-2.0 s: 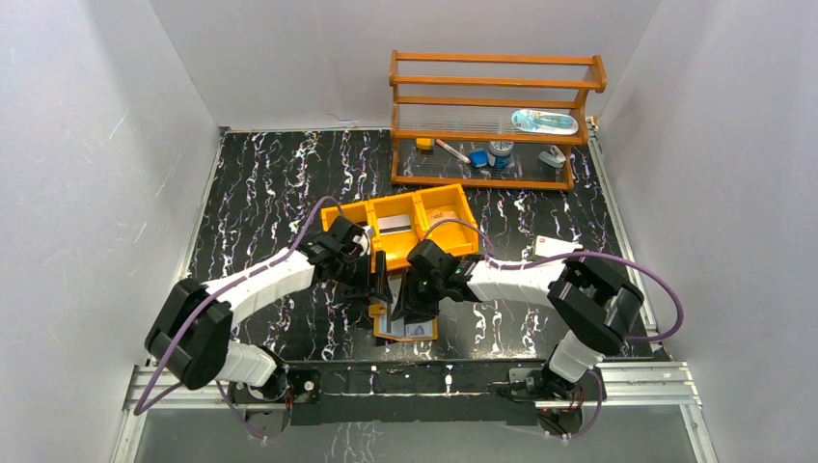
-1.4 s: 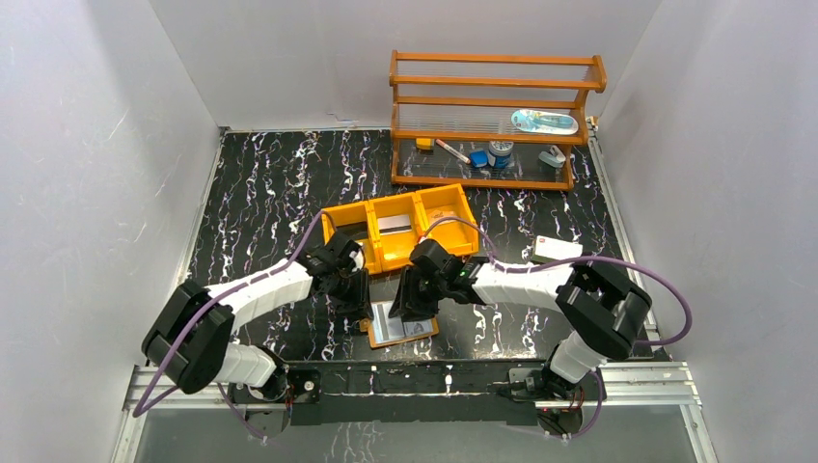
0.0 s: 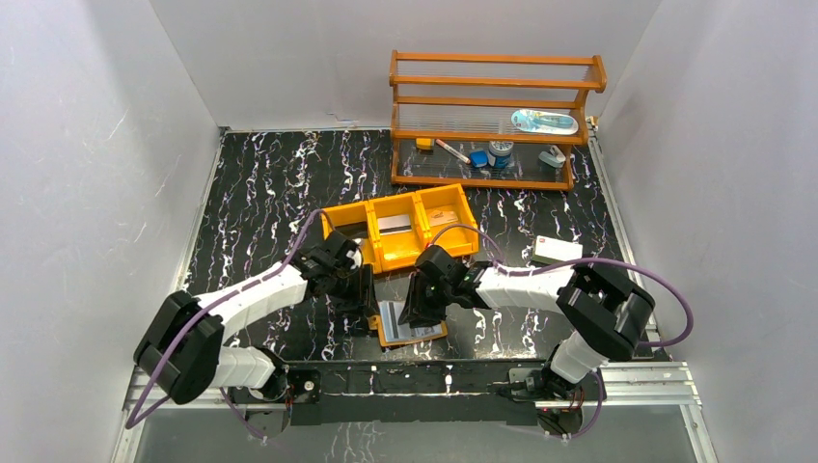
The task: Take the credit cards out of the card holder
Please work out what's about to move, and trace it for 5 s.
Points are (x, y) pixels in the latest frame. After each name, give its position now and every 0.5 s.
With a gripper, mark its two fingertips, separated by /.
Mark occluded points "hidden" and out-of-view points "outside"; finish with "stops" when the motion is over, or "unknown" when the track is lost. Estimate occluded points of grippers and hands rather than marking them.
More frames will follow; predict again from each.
robot's left gripper: (363, 314)/(378, 312) (368, 312)/(390, 309) (375, 318)/(381, 318) (377, 319)/(380, 318) (372, 317)/(379, 316) (374, 310)/(391, 309) (380, 320)/(387, 320) (382, 320)/(387, 320) (384, 321)/(386, 321) (383, 320)/(391, 320) (376, 313)/(398, 315)
robot's right gripper: (400, 321)/(411, 324) (400, 321)/(411, 324) (399, 320)/(411, 324) (403, 316)/(417, 320) (408, 314)/(422, 317) (407, 318)/(417, 321) (405, 319)/(414, 322) (412, 324)/(412, 324) (416, 320)/(416, 320) stops

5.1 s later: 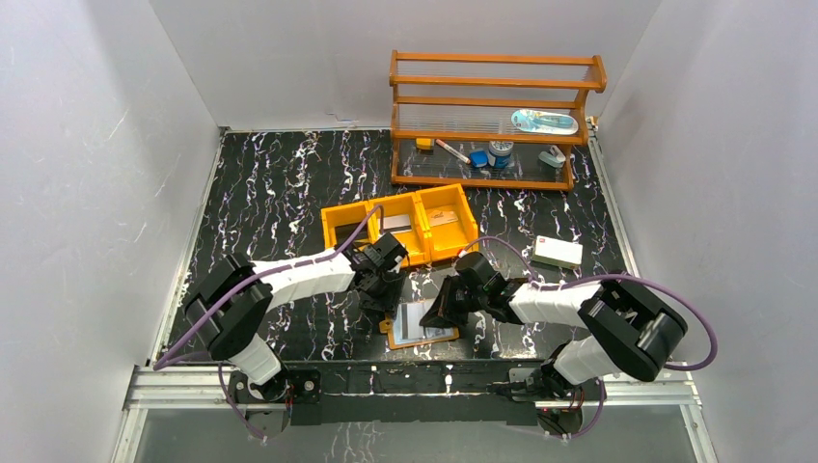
grey card with black stripe: (426, 320) (426, 320) (428, 321) (428, 321) (431, 317) (434, 314) (435, 310) (424, 295) (417, 285) stops
robot's left gripper: (380, 313)/(393, 316) (384, 314)/(396, 318) (384, 314)/(395, 318) (384, 314)/(394, 318) (384, 314)/(395, 318) (370, 308)/(400, 316) (366, 286)/(396, 282) (396, 292)/(411, 285) (408, 286)/(412, 284) (412, 283)/(412, 282) (413, 281)/(414, 280)
robot's right gripper: (422, 322)/(422, 322) (424, 321)/(424, 321) (424, 319)/(427, 322) (423, 321)/(423, 321) (431, 318)/(431, 318) (438, 310)/(438, 310) (436, 308)/(436, 308) (427, 291)/(427, 291) (423, 285)/(423, 285) (422, 283)/(424, 287) (420, 280)/(420, 281)

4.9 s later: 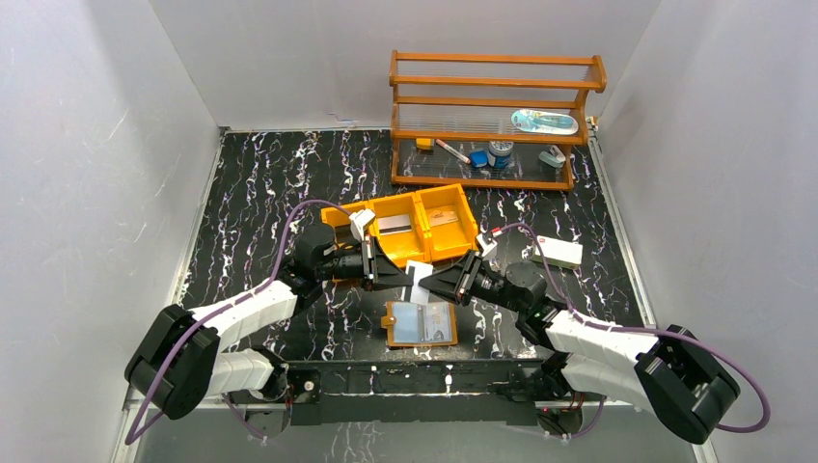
grey card with black stripe: (418, 281) (420, 282) (422, 283) (417, 269) (410, 233) hidden hidden hidden hidden hidden (395, 226)
robot's left gripper: (413, 281)/(413, 281) (412, 282)/(415, 279) (391, 272)/(412, 264) (324, 262)/(361, 255) (278, 262)/(313, 245) (283, 273)/(317, 259) (281, 269)/(316, 254) stops
robot's right gripper: (420, 280)/(421, 283) (420, 280)/(420, 280) (424, 282)/(424, 282) (418, 266)/(418, 266) (408, 229)/(408, 229) (409, 218)/(409, 218) (400, 224)/(400, 224) (397, 212)/(397, 212) (397, 223)/(397, 218) (392, 233)/(395, 217) (388, 223)/(390, 222)

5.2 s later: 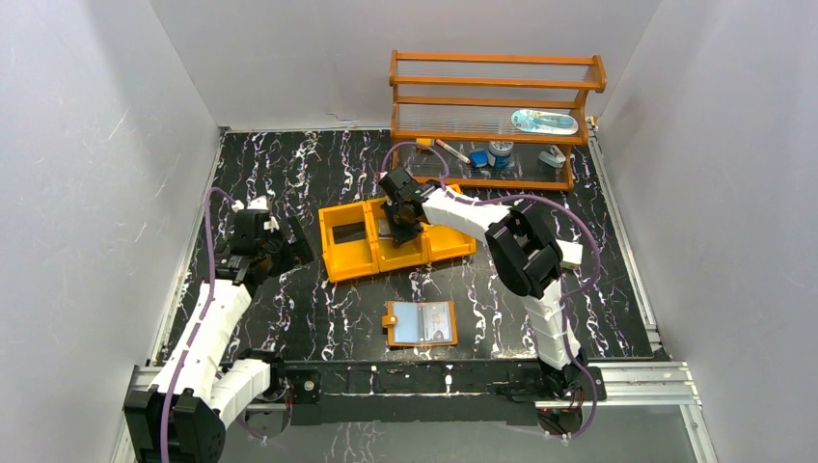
robot's left gripper: (277, 266)/(312, 252) (278, 266)/(313, 252) (279, 267)/(314, 252) (279, 267)/(314, 252) (279, 267)/(314, 252) (300, 268)/(329, 252) (357, 303)/(381, 299) (378, 307)/(398, 305) (402, 300)/(417, 300) (414, 309)/(428, 309) (410, 317)/(422, 316)
robot's right gripper: (395, 244)/(398, 243) (399, 236)/(405, 235) (396, 232)/(407, 230) (391, 223)/(404, 221) (410, 226)/(444, 227) (430, 277)/(455, 287) (431, 309)/(447, 315) (420, 316)/(435, 321) (435, 309)/(446, 313) (443, 321)/(451, 323) (442, 321)/(452, 324)

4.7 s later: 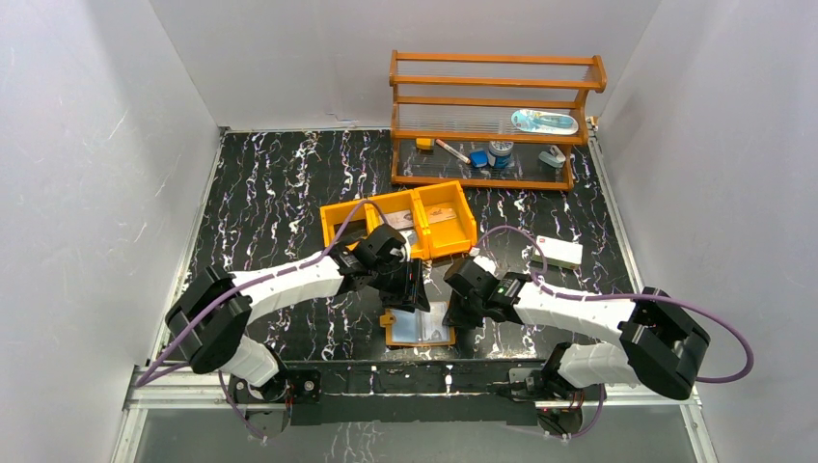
orange card holder: (419, 324) (418, 324) (414, 324) (412, 324) (410, 324) (409, 324) (407, 324) (406, 324) stops
robot's left gripper: (415, 310)/(429, 309) (408, 321)/(418, 320) (407, 324)/(416, 322) (412, 324)/(416, 323) (411, 324)/(412, 323) (405, 324)/(406, 324) (405, 324)/(408, 323) (407, 324)/(411, 323) (405, 324)/(407, 324) (398, 325)/(399, 324) (398, 325)/(401, 324)
robot's right gripper: (445, 321)/(450, 323) (442, 320)/(453, 323) (440, 323)/(446, 325) (437, 325)/(437, 325) (436, 325)/(436, 325) (435, 324)/(440, 326) (430, 323)/(435, 325) (427, 325)/(428, 326) stops

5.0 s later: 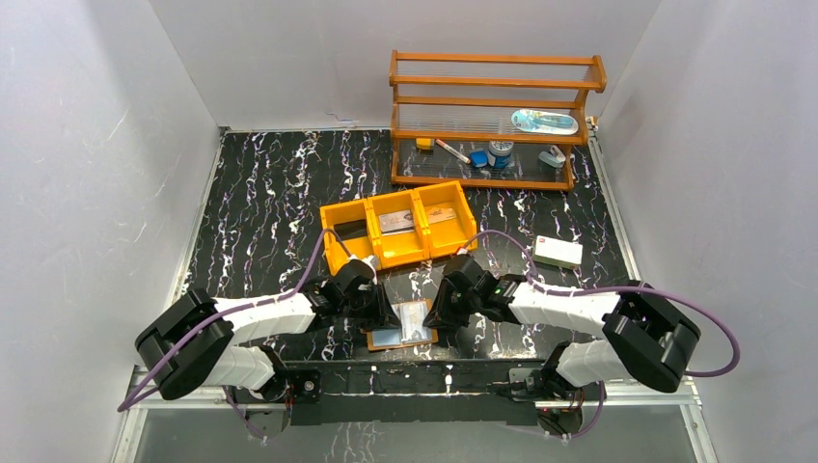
robot's left gripper: (398, 325)/(401, 324) (385, 310)/(403, 306) (381, 318)/(402, 315) (373, 326)/(391, 324) (380, 328)/(392, 326) (375, 320)/(394, 317) (389, 320)/(404, 316) (389, 330)/(401, 324) (392, 330)/(395, 327) (394, 330)/(394, 329) (388, 329)/(388, 328)
robot's right gripper: (425, 323)/(428, 324) (422, 324)/(428, 326) (419, 319)/(426, 322) (417, 326)/(422, 327) (411, 318)/(418, 321) (414, 316)/(424, 319) (409, 318)/(415, 321) (409, 325)/(414, 327) stops

